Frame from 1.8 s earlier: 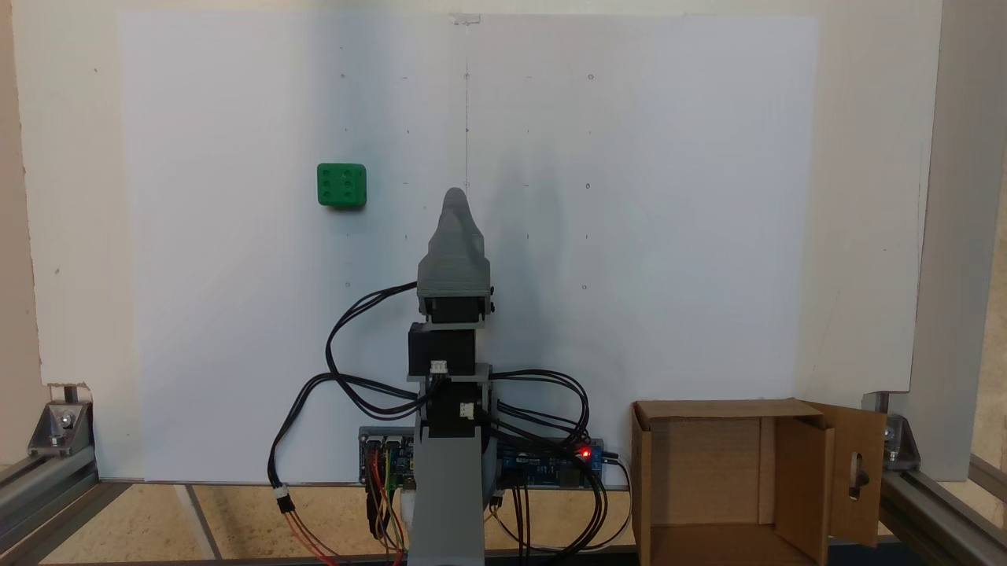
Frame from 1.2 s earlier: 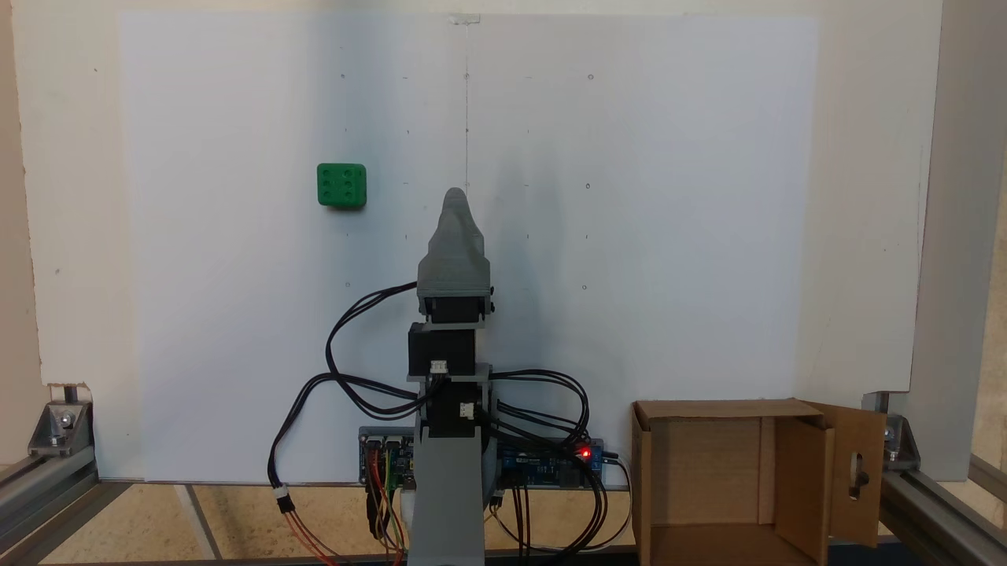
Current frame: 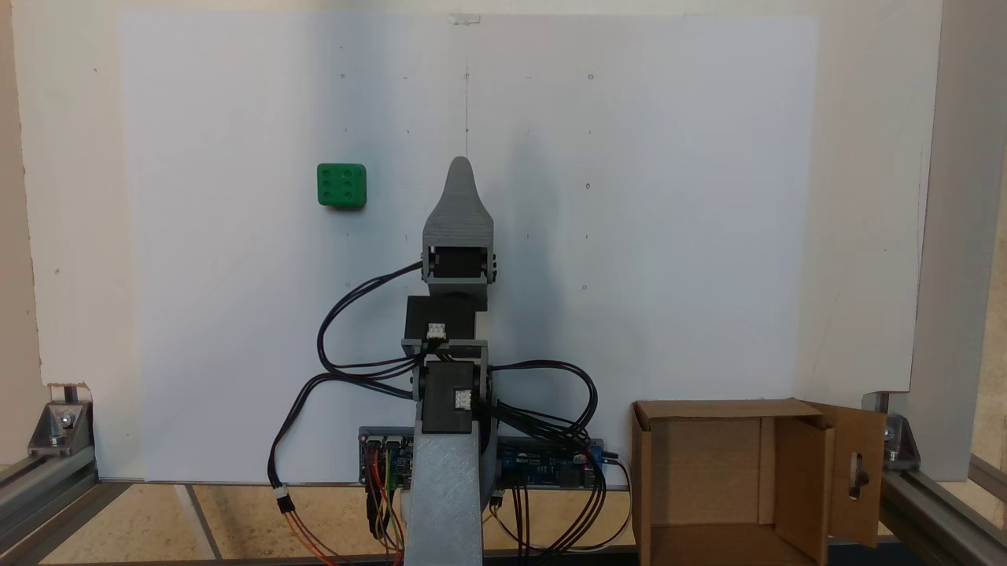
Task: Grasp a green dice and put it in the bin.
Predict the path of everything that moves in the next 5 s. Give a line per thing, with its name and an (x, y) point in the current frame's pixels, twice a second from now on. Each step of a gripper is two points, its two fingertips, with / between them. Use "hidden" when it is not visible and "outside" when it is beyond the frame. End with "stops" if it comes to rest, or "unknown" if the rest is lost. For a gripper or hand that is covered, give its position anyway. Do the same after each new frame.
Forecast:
gripper: (457, 150)/(456, 185) (441, 151)/(436, 213) (402, 218)/(394, 288) (343, 183)/(336, 252) (330, 154)/(322, 223) (328, 145)/(320, 213) (324, 148)/(317, 215) (328, 148)/(320, 215) (329, 140)/(322, 204) (343, 148)/(335, 211) (352, 158)/(344, 219)

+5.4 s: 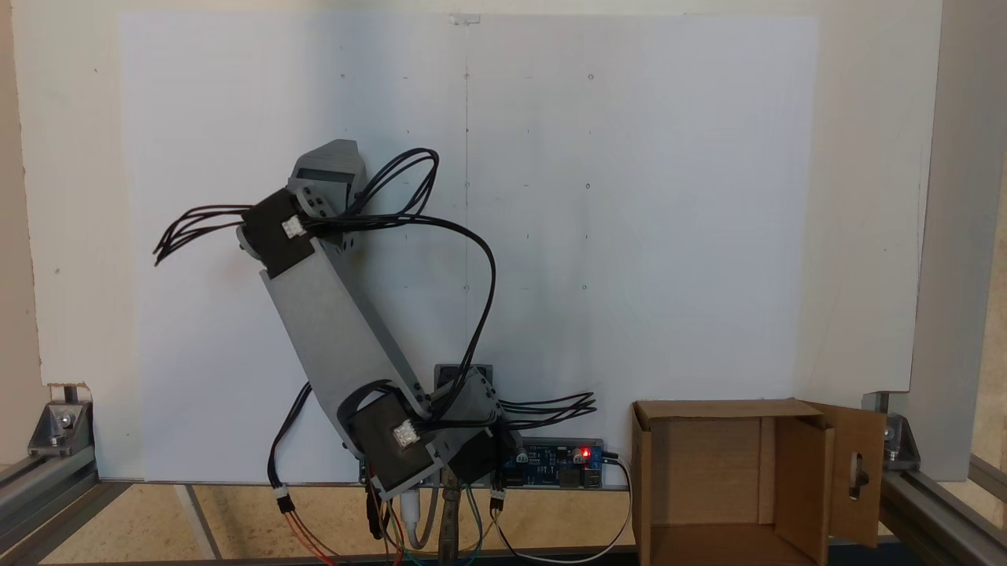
green dice: hidden hidden hidden hidden hidden hidden hidden hidden hidden (719, 396) (737, 438)
gripper: (349, 150)/(341, 211) (347, 146)/(339, 207) (346, 140)/(339, 199) (347, 142)/(340, 201) (351, 143)/(343, 201) (351, 154)/(345, 200) (351, 169)/(346, 198) (337, 197)/(332, 231) (446, 175)/(427, 205) (707, 281)/(673, 295) (779, 478)/(743, 481)

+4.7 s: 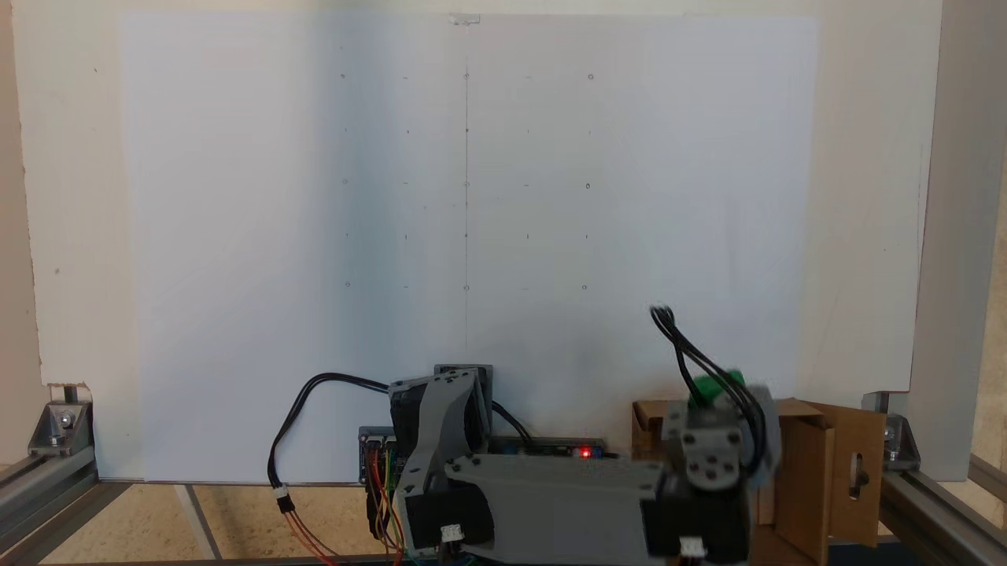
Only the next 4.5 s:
green dice: (719, 396) (749, 466) (750, 495) (730, 499) (710, 502) stops
gripper: (762, 395)/(725, 401) (797, 491)/(762, 492) (800, 509)/(765, 509) (812, 505)/(753, 505) (829, 275)/(748, 295) (489, 32)/(475, 102) (495, 80)/(483, 126) (458, 138)/(453, 157) (450, 193)/(446, 175) (455, 206)/(450, 196)

